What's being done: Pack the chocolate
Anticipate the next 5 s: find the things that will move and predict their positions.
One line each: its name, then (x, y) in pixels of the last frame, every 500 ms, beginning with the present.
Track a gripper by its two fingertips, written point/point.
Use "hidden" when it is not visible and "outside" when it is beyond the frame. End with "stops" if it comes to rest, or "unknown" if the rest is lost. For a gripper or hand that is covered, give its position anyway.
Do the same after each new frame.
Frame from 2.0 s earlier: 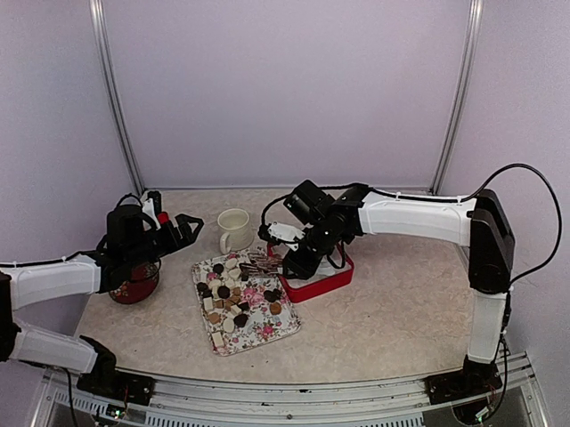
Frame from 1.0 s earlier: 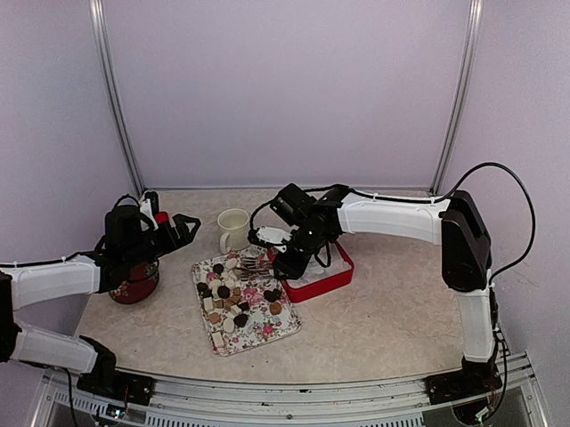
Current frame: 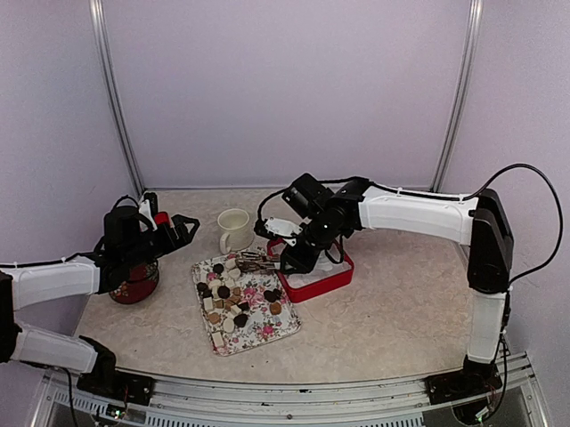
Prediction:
metal tongs with white handle: (279, 263) (336, 250) (347, 253) (343, 260) (343, 261) (316, 255) (297, 297) (297, 318) (292, 321) (285, 319) (284, 315)
small dark chocolate: (243, 264) (298, 244) (311, 245) (309, 257) (310, 264) (310, 264) hidden (310, 264) hidden hidden hidden
robot's right gripper: (283, 272)/(288, 263) (332, 258)/(339, 251) (346, 259)/(353, 254) (344, 268)/(351, 262) (343, 268)/(352, 261) (316, 261)/(323, 252) (294, 305)/(299, 293) (298, 328)/(302, 316) (294, 332)/(299, 319) (285, 328)/(289, 315) (285, 328)/(289, 317)

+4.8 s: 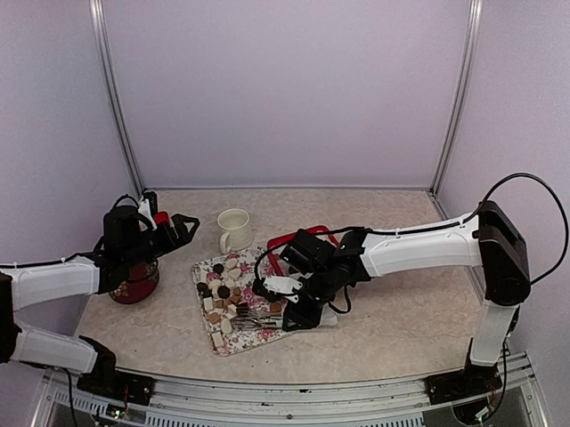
metal tongs with white handle: (283, 319) (286, 310) (331, 258) (364, 251) (367, 254) (367, 257) (367, 257) (361, 251) (329, 259) (291, 303) (284, 323)
round dark chocolate: (240, 320) (239, 310) (287, 247) (326, 242) (330, 246) (332, 250) (330, 257) (329, 260) hidden hidden hidden
robot's right gripper: (285, 329)/(288, 318) (287, 317)/(291, 306) (334, 256)/(341, 249) (364, 259)/(373, 253) (366, 262)/(374, 255) (365, 264)/(374, 257) (364, 265)/(374, 256) (361, 259)/(370, 251) (330, 264)/(338, 255) (289, 314)/(294, 301) (284, 335)/(289, 323)

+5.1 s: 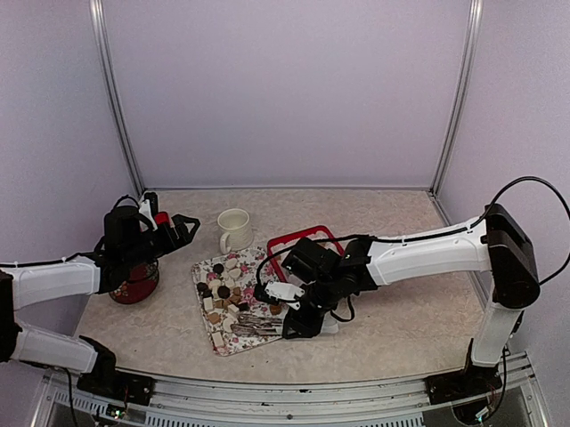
metal tongs with white handle: (284, 326) (273, 325) (270, 322) (269, 319) (289, 304) (314, 287) (338, 270) (339, 268) (336, 270) (335, 271) (337, 279)
round white chocolate: (228, 326) (228, 326) (226, 322) (226, 318) (247, 300) (271, 279) (296, 259) (297, 256) (294, 258) (292, 261) (295, 272)
robot's right gripper: (284, 337)/(289, 325) (273, 336)/(278, 323) (269, 333)/(274, 320) (269, 329)/(273, 318) (276, 308)/(281, 297) (327, 274)/(333, 266) (337, 277)/(343, 271) (338, 273)/(344, 267) (336, 275)/(342, 269) (335, 277)/(341, 271) (337, 286)/(343, 280)

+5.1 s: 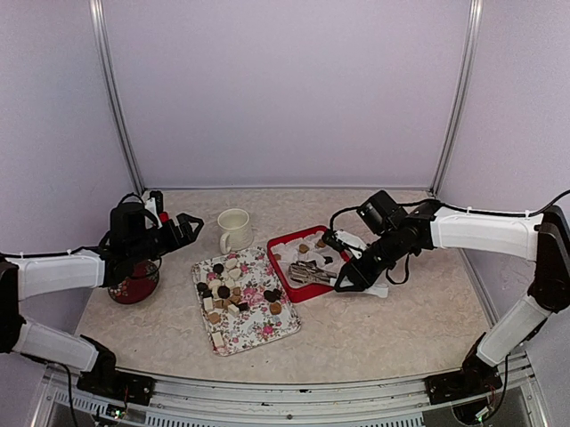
metal tongs with white handle: (338, 281) (336, 275) (311, 276) (280, 317) (274, 323) (272, 325) (268, 325) (264, 325) (266, 324) (286, 307) (325, 276)
rectangular white chocolate: (217, 339) (217, 339) (217, 339) (217, 339) (217, 339) (217, 339) (217, 338) (217, 337) (219, 334) (236, 308) (276, 264)
robot's right gripper: (337, 288)/(343, 281) (335, 283)/(343, 275) (305, 288)/(311, 278) (281, 329)/(284, 316) (276, 335)/(277, 318) (277, 337)/(275, 320) (274, 336)/(271, 319) (271, 337)/(268, 320) (269, 334)/(267, 322) (284, 317)/(283, 304) (335, 274)/(341, 264)

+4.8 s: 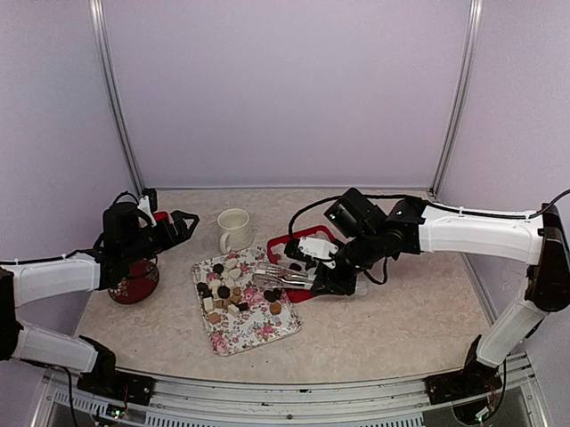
metal tongs with white handle: (310, 282) (350, 265) (356, 276) (356, 278) (355, 277) (344, 265) (315, 278) (284, 282) (274, 272) (272, 273) (269, 274)
rectangular white chocolate: (259, 272) (304, 250) (314, 261) (314, 267) (314, 272) (312, 274) hidden hidden hidden hidden hidden
robot's right gripper: (313, 291)/(317, 279) (351, 272)/(358, 264) (356, 281)/(363, 274) (356, 285)/(364, 279) (356, 287)/(365, 279) (351, 278)/(360, 269) (306, 288)/(312, 277) (281, 291)/(288, 280) (275, 281)/(284, 271) (271, 282)/(280, 272) (267, 281)/(276, 272)

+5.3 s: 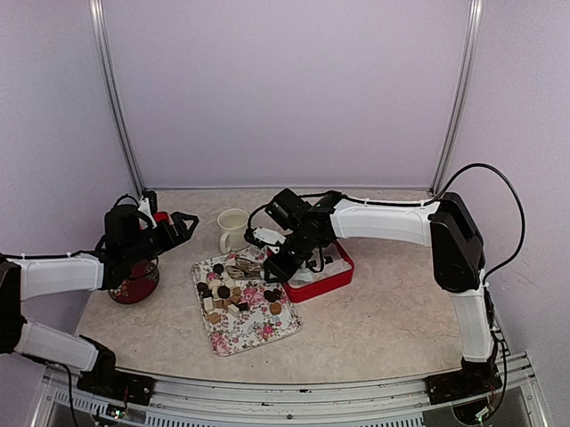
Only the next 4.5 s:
metal tongs with white handle: (268, 273) (267, 272) (271, 268) (308, 259) (357, 258) (376, 263) (377, 265) (373, 262) (339, 261) (288, 277)
cream white chocolate: (234, 273) (234, 273) (235, 267) (270, 254) (320, 250) (342, 255) (342, 258) (337, 263) hidden hidden
robot's right gripper: (268, 280)/(277, 270) (267, 279)/(275, 270) (268, 279)/(275, 271) (297, 257)/(305, 250) (364, 262)/(373, 256) (374, 270)/(383, 264) (373, 271)/(383, 264) (373, 271)/(384, 264) (337, 255)/(346, 245) (283, 287)/(292, 276)

